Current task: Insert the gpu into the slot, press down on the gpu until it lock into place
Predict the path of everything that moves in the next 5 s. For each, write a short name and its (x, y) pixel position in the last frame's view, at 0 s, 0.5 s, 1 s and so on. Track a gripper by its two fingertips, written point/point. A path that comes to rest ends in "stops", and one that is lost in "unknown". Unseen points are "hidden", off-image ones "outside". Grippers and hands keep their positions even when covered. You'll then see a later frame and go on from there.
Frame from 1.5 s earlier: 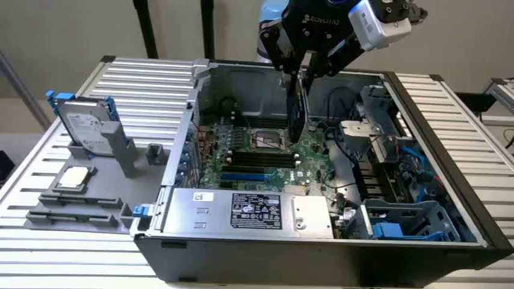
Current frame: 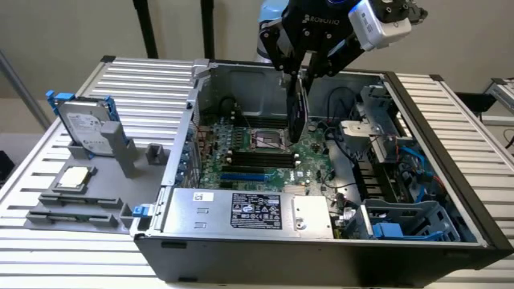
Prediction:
gripper: (301, 92)/(290, 91) (300, 92)/(289, 91) (299, 92)/(288, 92) (298, 92)/(288, 93) (298, 92)/(287, 93) (297, 93)/(287, 94) (296, 93)/(287, 95) (296, 94)/(287, 97) (295, 95)/(288, 98) stops

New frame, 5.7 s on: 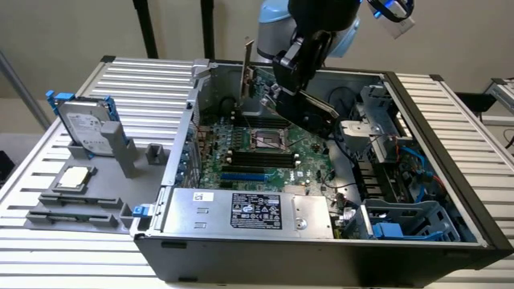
graphics card: (289, 99) (287, 100) (285, 104) (283, 108) (281, 112) (279, 116) (275, 119) (270, 123) (266, 127) (261, 130) (257, 133)
gripper: (294, 96)/(288, 101) (292, 96)/(287, 102) (290, 99)/(287, 106) (289, 103)/(286, 109) (287, 106)/(286, 113) (286, 110)/(285, 117) (284, 113)/(284, 120) (278, 117)/(277, 124) (271, 120)/(271, 127) (266, 123)/(266, 131) (261, 127)/(260, 134)

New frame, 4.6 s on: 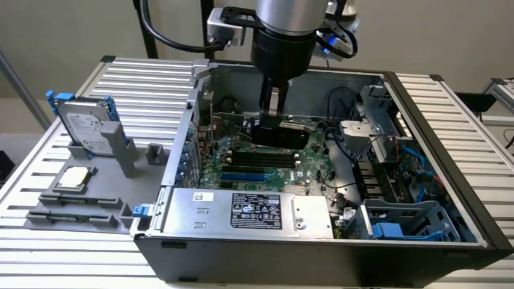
graphics card: (260, 130) (256, 133) (252, 138) (249, 143) (248, 146) (247, 150) (247, 153) (246, 157) (245, 159) stops
gripper: (265, 124)/(265, 131) (260, 128)/(259, 135) (255, 132)/(255, 139) (253, 136)/(252, 143) (252, 140)/(251, 147) (251, 144)/(251, 151) (251, 147)/(251, 154) (250, 150)/(250, 157) (249, 153)/(249, 161) stops

